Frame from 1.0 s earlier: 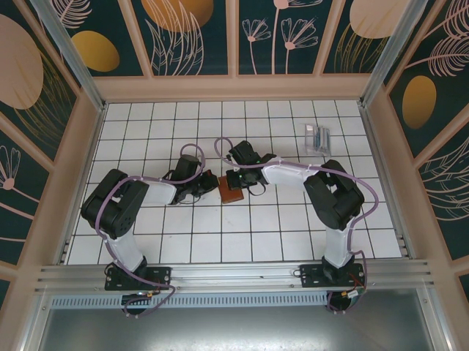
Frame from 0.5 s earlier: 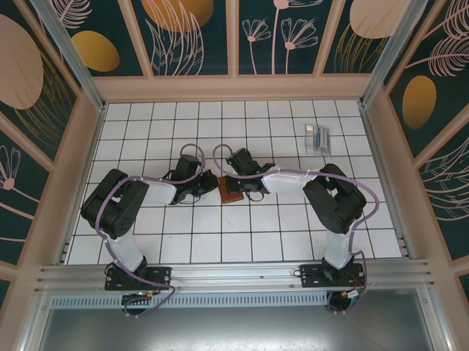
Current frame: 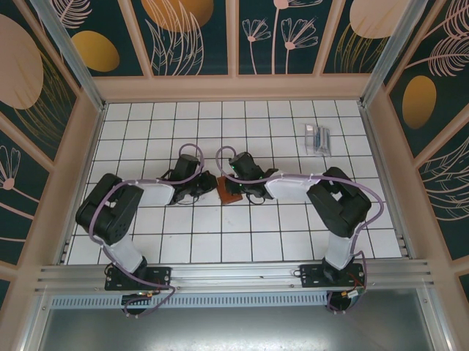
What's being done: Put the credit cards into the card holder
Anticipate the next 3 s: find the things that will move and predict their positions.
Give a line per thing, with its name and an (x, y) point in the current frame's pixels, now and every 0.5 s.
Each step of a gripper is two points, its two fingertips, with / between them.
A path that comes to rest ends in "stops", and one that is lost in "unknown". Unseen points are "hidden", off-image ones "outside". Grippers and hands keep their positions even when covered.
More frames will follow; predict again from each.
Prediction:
robot's left gripper: (215, 183)/(216, 182) (193, 159)/(196, 158) (140, 163)/(167, 156) (126, 162)/(153, 157) (119, 164)/(144, 157) stops
robot's right gripper: (229, 184)/(233, 183) (247, 139)/(268, 138) (304, 151)/(332, 156) (322, 164)/(347, 170) (320, 159)/(344, 164) stops

